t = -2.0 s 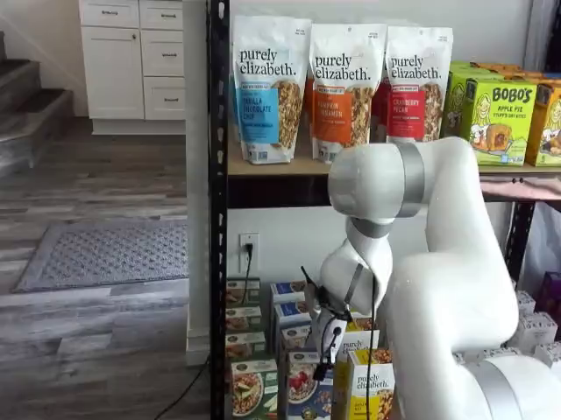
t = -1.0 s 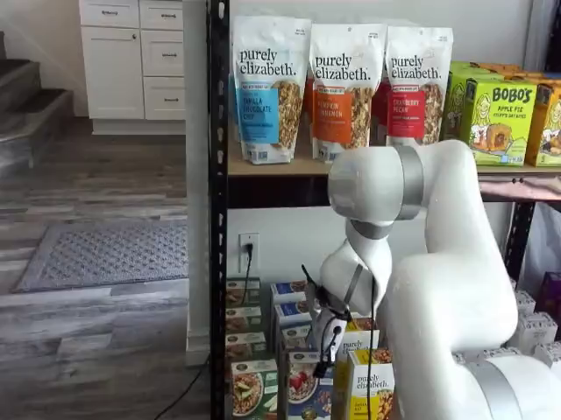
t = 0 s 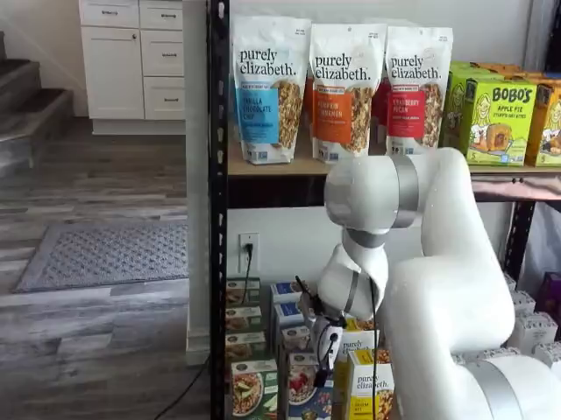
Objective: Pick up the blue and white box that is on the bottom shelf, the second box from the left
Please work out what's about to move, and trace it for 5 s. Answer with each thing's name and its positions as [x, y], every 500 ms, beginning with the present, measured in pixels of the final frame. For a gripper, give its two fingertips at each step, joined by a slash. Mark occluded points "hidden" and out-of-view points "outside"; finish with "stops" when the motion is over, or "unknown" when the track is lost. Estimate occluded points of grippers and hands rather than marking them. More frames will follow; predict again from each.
blue and white oatmeal box: [309, 390] [309, 392] [309, 392] [310, 393] [311, 394] [313, 397] [315, 403] [320, 411] [325, 411] [327, 402] [331, 393]
robot gripper: [319, 387]/[317, 373] [318, 391]/[316, 378] [316, 390]/[316, 381] [316, 389]/[316, 381] [316, 388]/[316, 381] [317, 390]/[317, 384] [318, 396]/[318, 389] [323, 403]/[323, 396] [328, 404]/[326, 397] [331, 394]/[329, 387] [336, 383]/[333, 377]

